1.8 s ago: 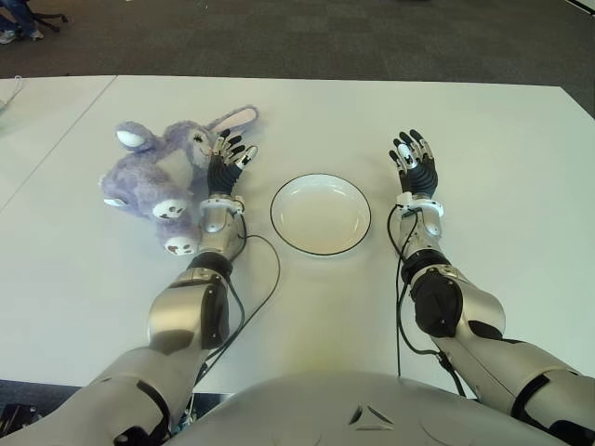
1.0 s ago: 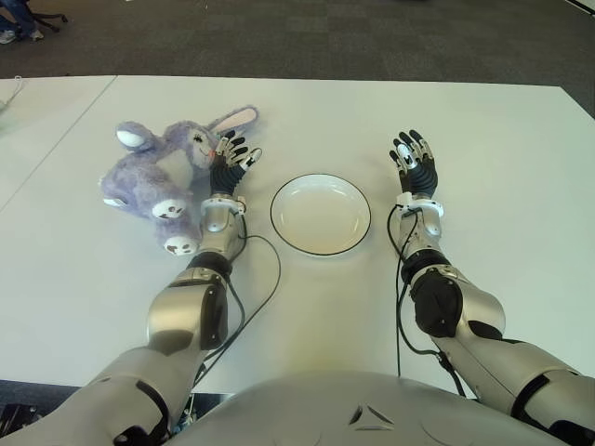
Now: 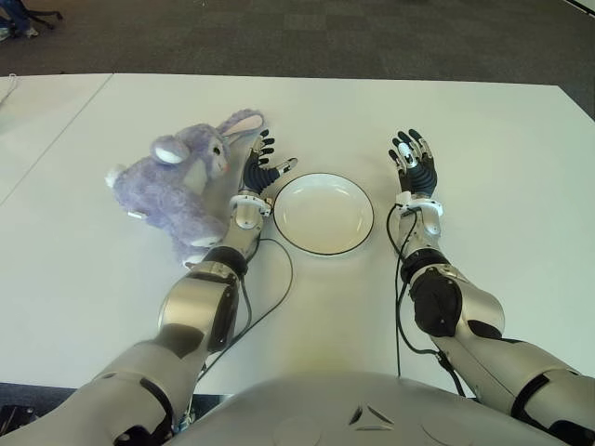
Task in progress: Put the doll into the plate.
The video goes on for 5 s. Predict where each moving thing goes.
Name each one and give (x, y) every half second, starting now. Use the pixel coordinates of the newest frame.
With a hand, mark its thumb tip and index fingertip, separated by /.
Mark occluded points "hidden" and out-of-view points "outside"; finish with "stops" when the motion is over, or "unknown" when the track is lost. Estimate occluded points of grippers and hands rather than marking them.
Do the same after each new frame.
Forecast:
white plate with dark rim: (324, 214) (334, 214) stops
left robot hand: (296, 160)/(268, 132) (318, 167)/(296, 124) (322, 147)/(306, 100) (313, 137)/(299, 91) (321, 104)/(306, 54) (341, 74)/(324, 20) (369, 37)/(350, 0) (358, 37)/(339, 0) (317, 60)/(300, 3) (261, 75)/(249, 18) (247, 92)/(235, 41)

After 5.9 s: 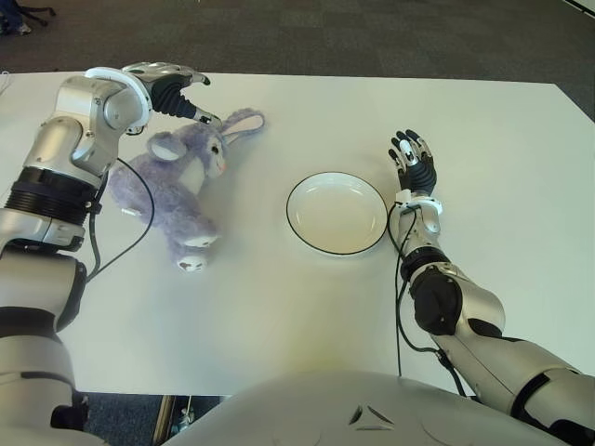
purple plush rabbit: (176, 184) (176, 184) (175, 184) (170, 181) (172, 176) (176, 172) (183, 170) (187, 171) (189, 173) stops
left robot hand: (221, 124)/(209, 82) (217, 147)/(205, 107) (211, 157)/(198, 122) (204, 167)/(190, 132) (202, 164)/(184, 130) (204, 162)/(184, 127) (211, 161)/(193, 126) (221, 159)/(205, 127) (222, 157)/(210, 126) (223, 155)/(215, 126) (223, 154)/(217, 125)
right robot hand: (394, 140)/(408, 131) (394, 140)/(408, 131) (394, 140)/(408, 131) (395, 141)/(409, 132) (400, 138)/(412, 132) (405, 136)/(415, 132) (409, 136)/(419, 133) (411, 136)/(421, 133) stops

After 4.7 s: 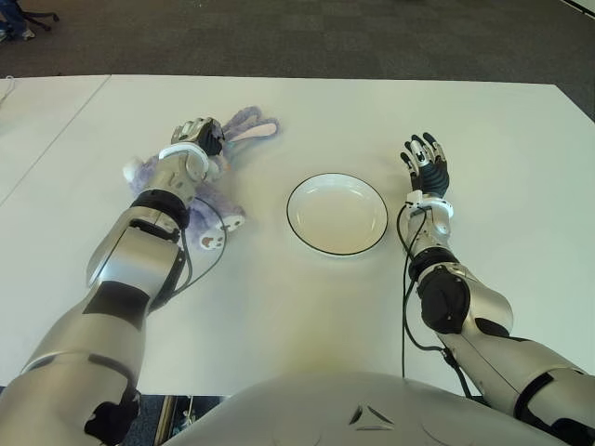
purple plush rabbit: (192, 176) (191, 176) (189, 176) (181, 178) (170, 180) (162, 181) (155, 184) (147, 187) (140, 192) (133, 196) (132, 198)
left robot hand: (223, 154)/(217, 125) (223, 154)/(217, 125) (223, 154)/(217, 125) (226, 154)/(218, 127) (230, 154)/(220, 131) (232, 155)/(218, 134) (230, 159)/(214, 138) (221, 165)/(206, 143) (210, 168)/(198, 146) (192, 159)/(186, 138) (178, 146)/(168, 102)

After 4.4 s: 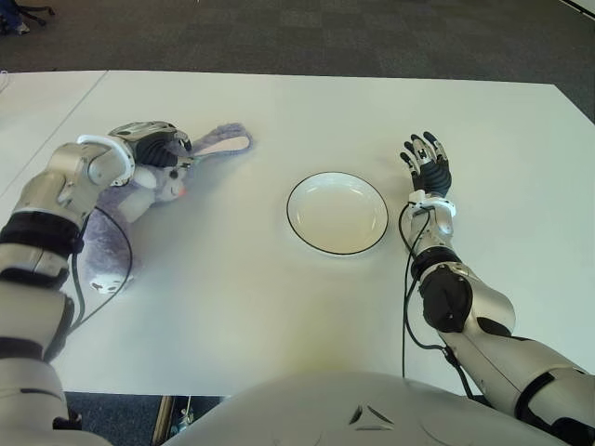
purple plush rabbit: (133, 196) (132, 198) (132, 198) (132, 198) (132, 198) (130, 198) (128, 198) (123, 196) (118, 193) (114, 191) (118, 182)
left robot hand: (195, 162)/(190, 147) (178, 146)/(170, 104) (174, 146)/(158, 94) (172, 148)/(148, 89) (166, 166)/(149, 114) (170, 178)/(152, 134) (173, 191)/(156, 154) (165, 193)/(153, 157) (153, 193)/(149, 155) (142, 193)/(145, 154) (144, 187)/(149, 146)

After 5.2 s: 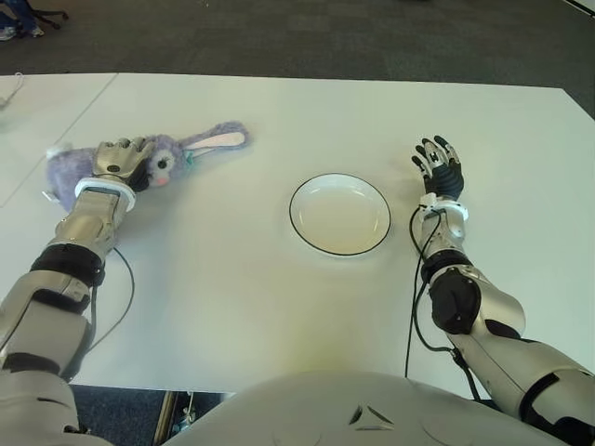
purple plush rabbit: (121, 177) (136, 167) (167, 146) (184, 130) (198, 114) (212, 99) (231, 108) (275, 125) (308, 141) (323, 146) (331, 165)
left robot hand: (145, 184)/(152, 143) (160, 174)/(167, 134) (189, 154)/(200, 110) (208, 141)/(222, 91) (224, 128)/(241, 74) (240, 116)/(260, 56) (258, 126)/(280, 70) (299, 142)/(328, 93) (328, 156)/(357, 114) (339, 162)/(373, 118) (349, 179)/(377, 136)

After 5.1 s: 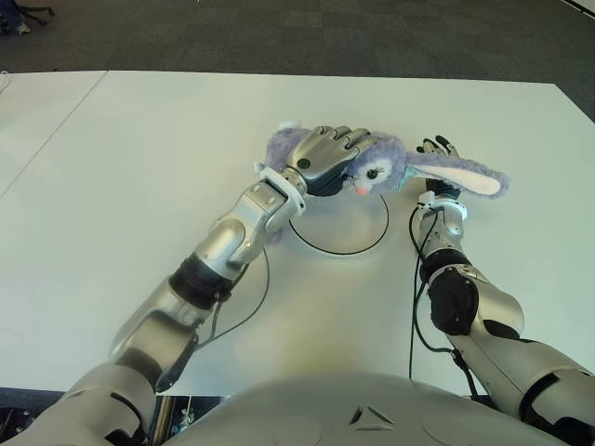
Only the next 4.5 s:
purple plush rabbit: (333, 169) (345, 181) (347, 186) (348, 192) (349, 197) (346, 199) (344, 202) (331, 201) (302, 193) (290, 190)
white plate with dark rim: (337, 213) (348, 218) (349, 220) (350, 222) (350, 223) (346, 225) (341, 226) (328, 222) (302, 212) (292, 207)
left robot hand: (351, 183)/(377, 139) (363, 193)/(389, 149) (366, 200)/(390, 155) (369, 207)/(391, 162) (372, 214)/(391, 169) (375, 226)/(388, 175) (379, 237)/(386, 182) (364, 222)/(365, 164) (322, 166)/(319, 111) (298, 126)/(291, 62)
right robot hand: (427, 140)/(438, 138) (424, 143)/(435, 138) (424, 143)/(436, 138) (425, 142)/(437, 138) (425, 142)/(438, 138) (423, 141)/(436, 138) (421, 141)/(435, 137) (419, 139)/(433, 136) (415, 137)/(428, 134) (411, 136)/(424, 133)

